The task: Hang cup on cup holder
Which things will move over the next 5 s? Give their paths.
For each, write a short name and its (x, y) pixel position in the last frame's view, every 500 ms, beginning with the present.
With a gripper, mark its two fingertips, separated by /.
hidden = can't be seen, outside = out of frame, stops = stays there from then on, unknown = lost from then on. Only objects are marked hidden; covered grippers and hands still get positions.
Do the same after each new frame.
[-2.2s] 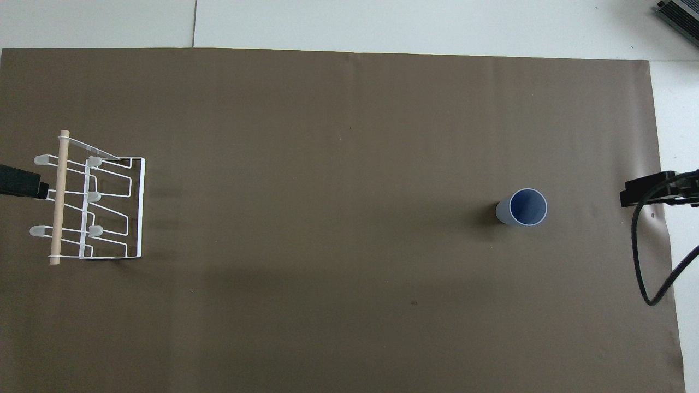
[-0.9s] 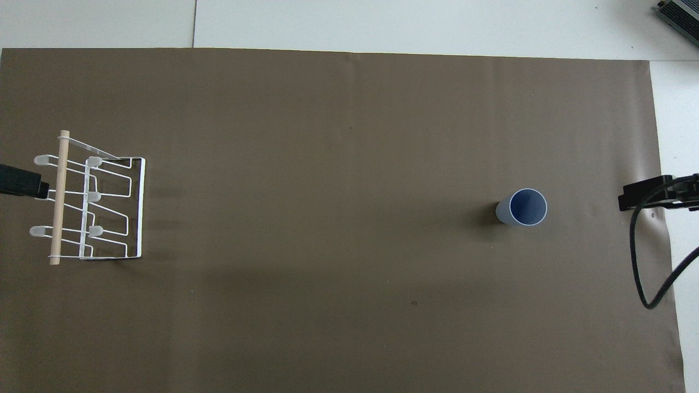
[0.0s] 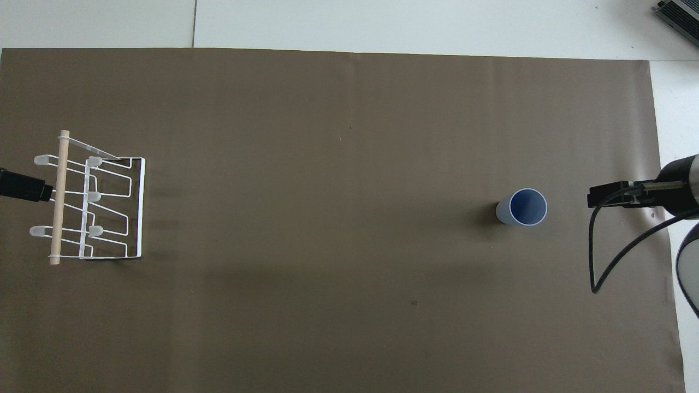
blue plastic cup: (522, 207) (522, 207) (522, 207) (522, 207) (523, 205) (527, 196) (512, 176) (487, 166) (429, 177) (387, 191) (360, 198)
robot's left gripper: (27, 190)/outside (28, 191)/outside (27, 192)/outside (27, 192)/outside (28, 192)/outside (29, 191)/outside (30, 191)/outside (21, 191)/outside (21, 189)/outside (66, 173)/(13, 170) (118, 156)/(70, 184)
robot's right gripper: (630, 199)/(578, 200) (586, 189)/(543, 194) (566, 193)/(529, 201) (559, 197)/(526, 205) (541, 201)/(537, 202) (544, 195)/(542, 196) (534, 171)/(533, 172) (498, 165)/(497, 164) (450, 179)/(450, 178) (401, 199)/(401, 198) (362, 205)/(362, 204)

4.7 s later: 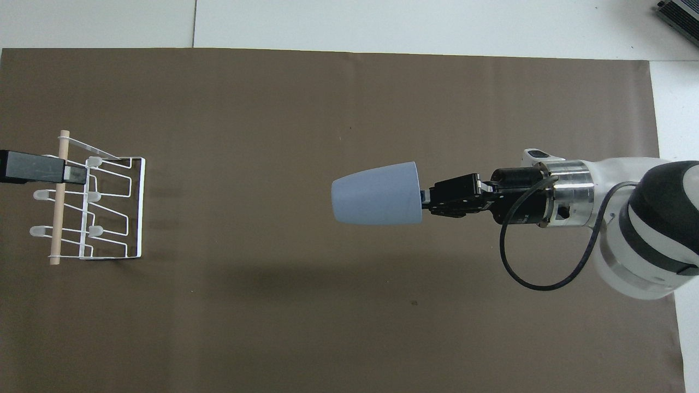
blue plastic cup: (378, 195) (352, 200) (320, 200) (291, 201) (291, 201) (291, 201) (291, 201) (292, 201) (294, 203) (292, 205) (264, 206)
robot's left gripper: (81, 167)/(30, 172) (132, 153)/(85, 188) (177, 143)/(142, 199) (221, 162)/(201, 226) (248, 166)/(238, 232) (265, 165)/(262, 231) (276, 164)/(277, 230) (279, 173)/(280, 222) (281, 176)/(281, 225) (282, 178)/(280, 226) (255, 172)/(242, 216)
robot's right gripper: (392, 204)/(393, 203) (347, 205)/(347, 204) (321, 207)/(321, 206) (318, 208)/(318, 207) (318, 208)/(317, 207) (318, 208)/(317, 207) (318, 208)/(318, 207) (319, 207)/(319, 206) (320, 208)/(320, 204) (349, 202)/(349, 182) (421, 186)/(407, 167)

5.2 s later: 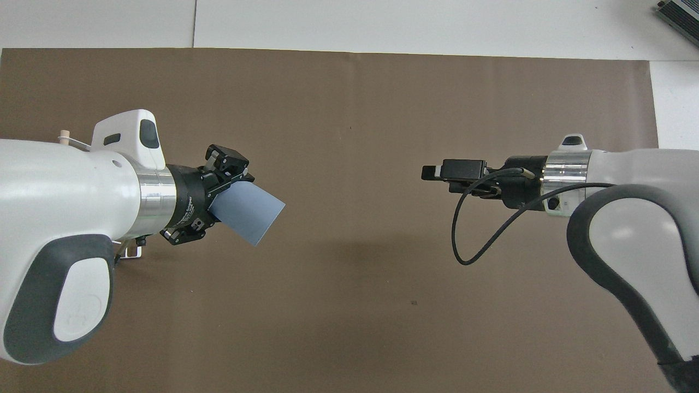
blue plastic cup: (242, 207) (178, 192) (125, 169) (104, 152) (100, 142) (97, 141) (100, 147) (100, 153) (102, 163) (109, 169) (116, 169)
robot's left gripper: (239, 176)/(217, 211) (183, 167)/(147, 182) (133, 149)/(92, 146) (115, 133)/(75, 126) (107, 125)/(67, 114) (108, 130)/(69, 120) (105, 134)/(66, 125) (105, 137)/(68, 131) (111, 140)/(66, 133) (107, 145)/(61, 138) (69, 164)/(16, 157)
robot's right gripper: (446, 186)/(422, 173) (529, 183)/(487, 187) (608, 190)/(557, 188) (683, 192)/(625, 184) (667, 192)/(608, 187) (666, 199)/(607, 194) (672, 199)/(612, 195) stops

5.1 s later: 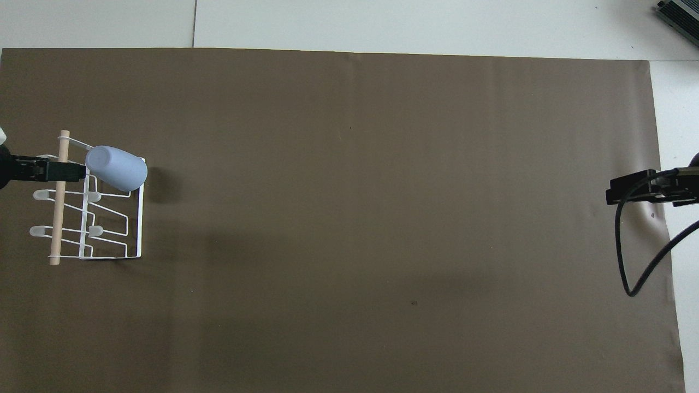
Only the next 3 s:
robot's left gripper: (65, 169)/(11, 163) (65, 180)/(3, 180) (48, 189)/outside (43, 196)/outside (49, 195)/outside (36, 196)/outside (28, 192)/outside

